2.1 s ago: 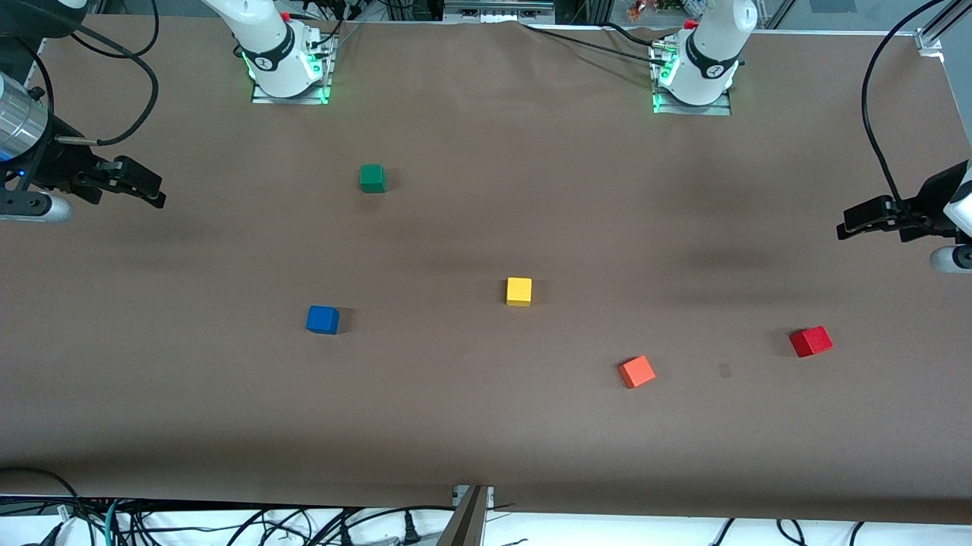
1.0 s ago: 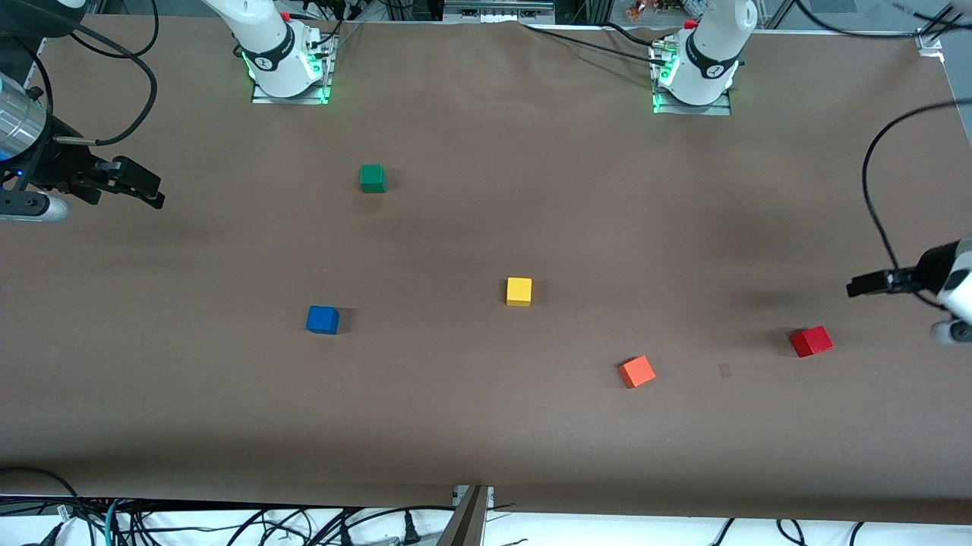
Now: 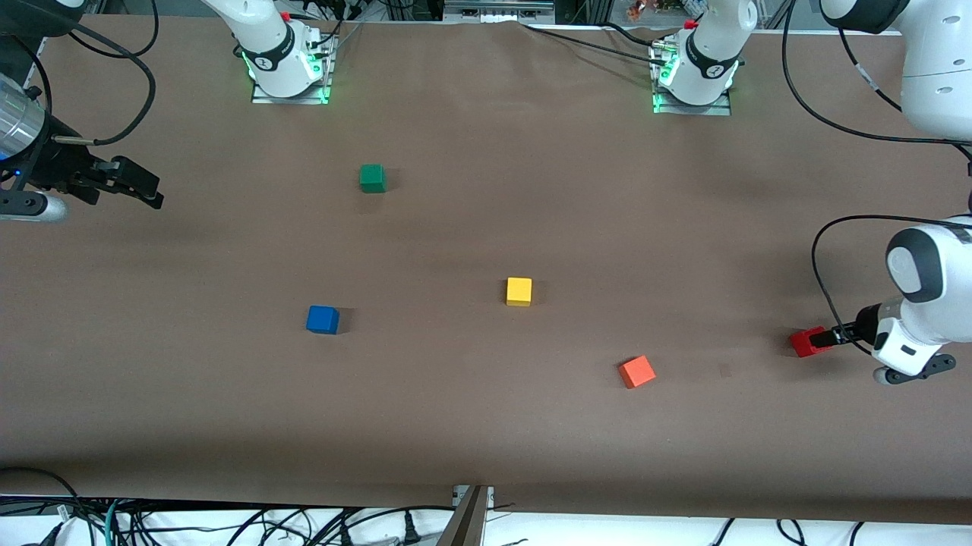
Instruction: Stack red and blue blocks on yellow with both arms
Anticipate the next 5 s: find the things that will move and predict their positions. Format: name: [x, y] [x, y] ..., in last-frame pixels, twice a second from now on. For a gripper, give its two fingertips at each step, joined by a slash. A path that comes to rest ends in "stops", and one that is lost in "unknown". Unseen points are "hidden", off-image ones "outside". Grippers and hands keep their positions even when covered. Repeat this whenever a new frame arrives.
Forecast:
red block: [811, 341] [808, 341] [808, 341] [782, 347] hidden hidden hidden [521, 285] stops
robot's left gripper: [813, 341]/[852, 330] [805, 349]/[842, 338] [801, 352]/[829, 343] [787, 355]/[809, 350] [685, 341]/[711, 343] [547, 283]/[573, 286] [520, 271]/[545, 276] [509, 279]/[533, 284] [503, 279]/[527, 284] [508, 286]/[531, 291] [506, 288]/[530, 293]
robot's right gripper: [99, 200]/[158, 204] [98, 200]/[157, 204] [96, 200]/[155, 204] [96, 200]/[155, 204] [111, 221]/[168, 226] [197, 272]/[248, 266] [275, 322]/[315, 324] [298, 322]/[337, 328] [310, 322]/[333, 325] [305, 329]/[329, 330] [315, 328]/[340, 329]

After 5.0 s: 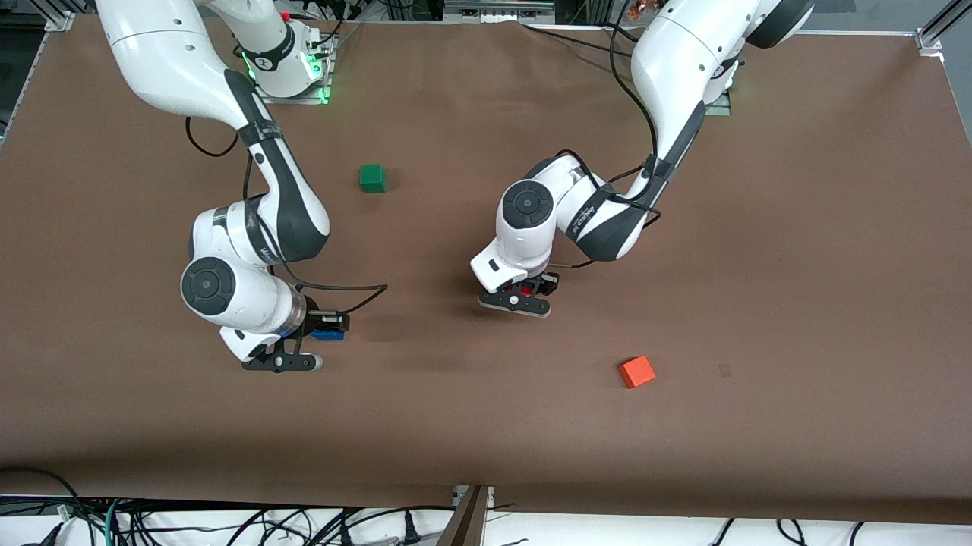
blue block: [326, 326] [326, 326] [361, 314] hidden hidden hidden [519, 279] stops
robot's left gripper: [506, 288]/[530, 293] [504, 299]/[547, 305] [590, 348]/[642, 343] [743, 344]/[801, 340] [823, 299]/[883, 295] [833, 258]/[893, 252] [812, 233]/[872, 228] [813, 229]/[872, 223] [815, 230]/[874, 224] stops
robot's right gripper: [315, 328]/[340, 329] [315, 328]/[340, 328] [348, 315]/[374, 317] [440, 265]/[467, 269] [499, 253]/[525, 255] [508, 280]/[534, 282] [506, 283]/[532, 285] [506, 281]/[532, 283] [503, 281]/[534, 283] [490, 279]/[534, 283] [394, 278]/[445, 287]

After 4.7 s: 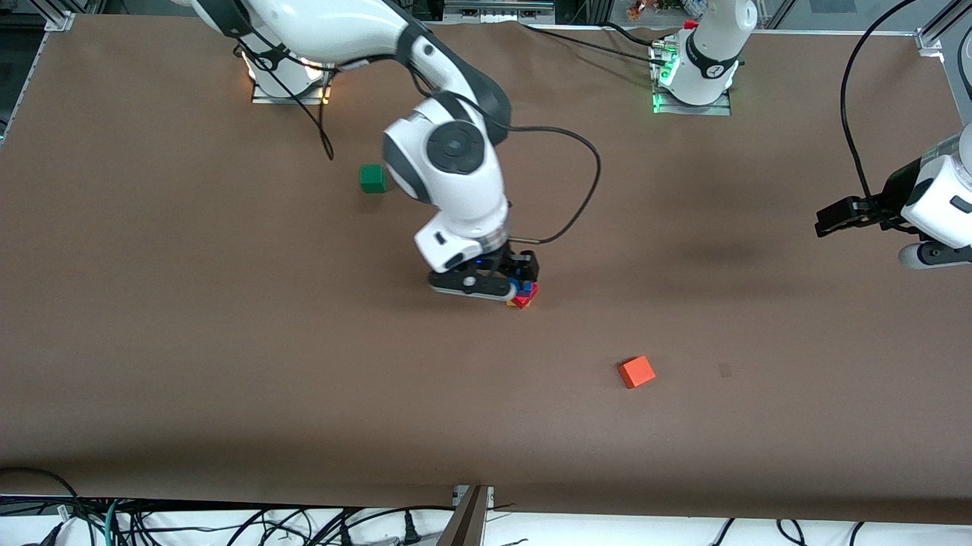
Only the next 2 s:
robot's right gripper: [469, 279]/[517, 287] [331, 275]/[382, 284] [214, 225]/[265, 234] [138, 214]/[192, 219] [127, 198]/[184, 202]

